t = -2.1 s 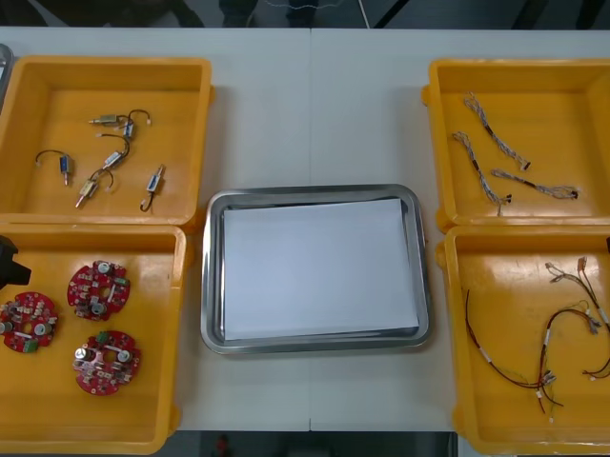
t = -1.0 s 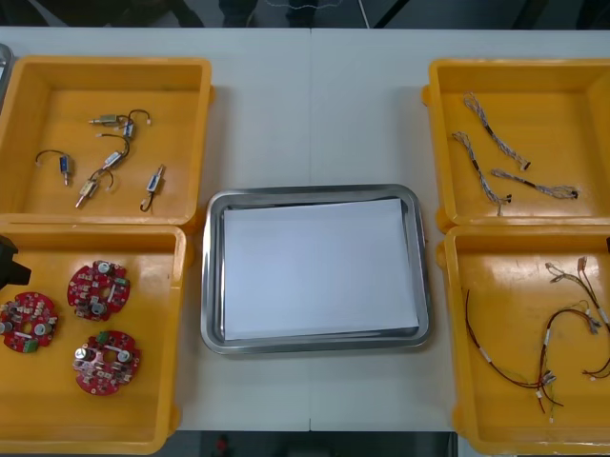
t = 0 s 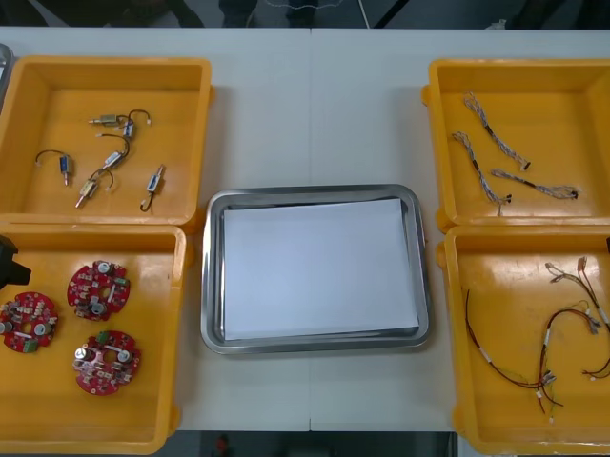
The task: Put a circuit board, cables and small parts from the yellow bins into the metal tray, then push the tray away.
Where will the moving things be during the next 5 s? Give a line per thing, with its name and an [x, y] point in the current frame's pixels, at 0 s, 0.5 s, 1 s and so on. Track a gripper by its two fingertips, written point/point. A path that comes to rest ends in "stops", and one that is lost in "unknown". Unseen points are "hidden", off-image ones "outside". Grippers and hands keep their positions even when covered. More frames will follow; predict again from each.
robot's left gripper: [25, 279]/outside [25, 279]/outside [25, 279]/outside [26, 281]/outside [33, 273]/outside [35, 292]/outside [42, 307]/[9, 312] [58, 313]/[26, 318] [61, 318]/[30, 323] [65, 316]/[35, 320] [60, 327]/[29, 331]
robot's right gripper: [608, 247]/outside [608, 247]/outside [608, 247]/outside outside outside outside outside [606, 314]/outside [589, 328]/outside [586, 337]/outside [582, 341]/outside

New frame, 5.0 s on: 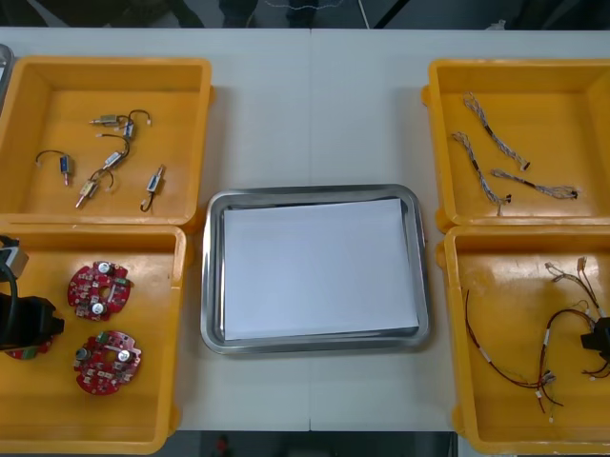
red round circuit board: [27, 328] [27, 328] [27, 329] [27, 329] [28, 330] [28, 331] [6, 325] [4, 300] [46, 281] [114, 268] [182, 255]
red, black and yellow wire harness: [593, 314] [593, 314] [590, 316] [587, 317] [588, 316] [602, 303] [608, 283] [608, 256] [604, 245] [596, 244] [587, 243]
robot's left gripper: [60, 327]/[29, 331] [58, 326]/[26, 330] [58, 327]/[27, 331] [71, 330]/[40, 333] [63, 333]/[43, 334] [57, 335]/[47, 336] [28, 332]/[17, 333] [9, 323]/outside [77, 294]/[66, 291] [141, 282]/[131, 279] [210, 272]/[200, 268]
robot's right gripper: [582, 341]/outside [581, 343]/outside [580, 341]/[608, 340] [593, 339]/[594, 339] [593, 342]/[593, 342] outside outside outside outside outside outside

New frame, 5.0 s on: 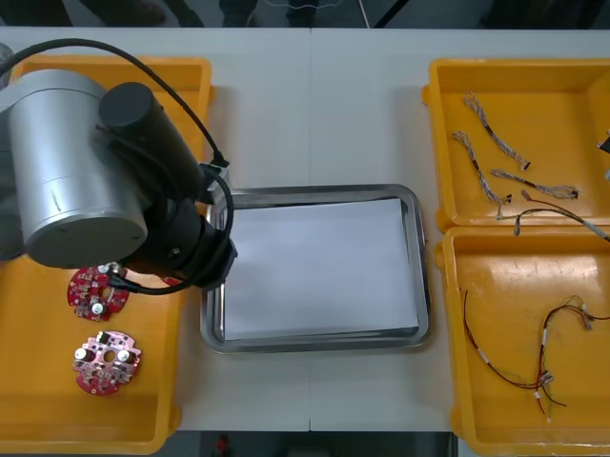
red round circuit board: [182, 255] [222, 273] [243, 287] [250, 293] stops
red, black and yellow wire harness: [587, 243] [586, 243] [585, 243] [584, 244] [582, 246] [581, 248] [521, 247] [449, 249] [383, 257] [358, 278] [351, 293]
robot's left gripper: [210, 272]/[200, 268] [259, 278]/[248, 276] [271, 299]/[261, 296] [278, 306]/[268, 304] [281, 306]/[269, 304] [291, 307]/[260, 300] [282, 285]/[249, 280] [235, 240]/[199, 242] [143, 194]/[106, 197] [81, 166]/[44, 171] [62, 149]/[28, 154]
robot's right gripper: outside outside outside outside outside outside [567, 257]/[567, 257] [471, 257]/[471, 257] [399, 256]/[399, 255] [375, 267]/[375, 266] [366, 288]/[366, 287]

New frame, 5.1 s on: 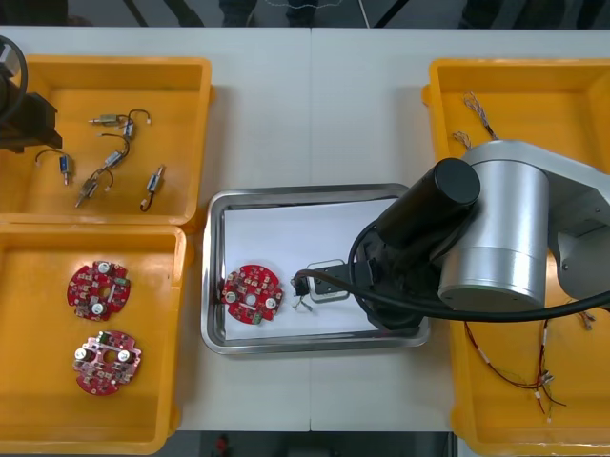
small blue solenoid: [63, 165] [63, 165] [63, 165] [63, 165] [64, 165] [63, 167] [44, 155] hidden hidden hidden hidden
robot's left gripper: [60, 146]/[27, 150] [65, 143]/[35, 144] [82, 159]/[53, 159] [86, 170]/[58, 170] [86, 170]/[61, 170] [80, 171]/[71, 171] [52, 155]/[41, 156] [56, 145]/[44, 143] [131, 150]/[119, 149] [203, 193]/[191, 193] [252, 216]/[242, 215]
robot's right gripper: [364, 289]/[364, 289] [365, 298]/[365, 298] [368, 297]/[368, 296] [370, 315]/[364, 284] [375, 297]/[369, 265] [402, 250]/[398, 214] [432, 191]/[436, 152] [472, 144]/[492, 108] [540, 131]/[569, 104] [586, 151]/outside [601, 163]/outside

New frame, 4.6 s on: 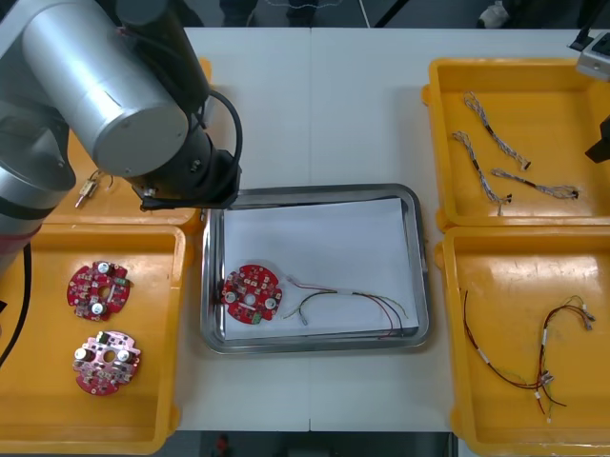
twisted black and white cable: [538, 186] [538, 186] [538, 186] [538, 186] [538, 186] [538, 186] [537, 184] [537, 185] [550, 168] [563, 151] [549, 129]
robot's left gripper: [213, 201]/[202, 200] [257, 220]/[247, 219] [256, 231]/[246, 230] [253, 233]/[244, 233] [263, 234]/[234, 232] [265, 237]/[235, 233] [256, 215]/[222, 212] [197, 188]/[162, 186] [155, 187]/[123, 183] [125, 177]/[97, 169] [106, 179]/[79, 171]
robot's right gripper: [589, 157]/outside [604, 160]/outside [573, 172]/[589, 148] [558, 186]/[574, 165] [541, 192]/[555, 171] [526, 197]/[540, 177] [528, 188]/[529, 187] [528, 188]/[529, 187] [538, 177]/[538, 176] [569, 163]/[569, 162] [561, 125]/[561, 124]

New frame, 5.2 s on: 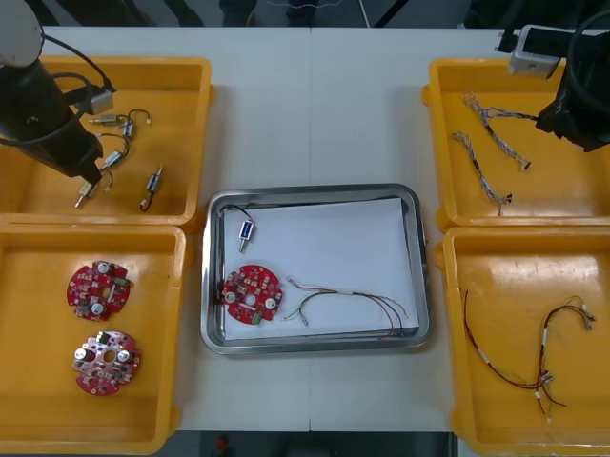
twisted black and white cable: [536, 119] [456, 155] [410, 181] [364, 207] [355, 219] stops
small silver solenoid: [91, 188] [91, 188] [91, 188] [91, 188] [91, 188] [91, 188] [91, 184] [91, 167] [107, 153] [147, 143] [219, 172]
robot's left gripper: [99, 183]/[75, 171] [95, 179]/[71, 168] [100, 191]/[76, 179] [104, 191]/[81, 177] [106, 190]/[82, 177] [106, 196]/[83, 183] [98, 192]/[91, 188] [105, 183]/[99, 179] [99, 152]/[93, 147] [138, 142]/[128, 140] [230, 170]/[221, 168]
robot's right gripper: [540, 127]/[540, 126] [461, 158]/[461, 157] [391, 184]/[391, 183] [368, 207]/[368, 206] [356, 219]/[356, 218] [355, 224]/[355, 223] [352, 237]/[353, 209] [355, 243]/[355, 213] [381, 225]/[385, 192] [389, 188]/[407, 158] [458, 162]/[487, 143]

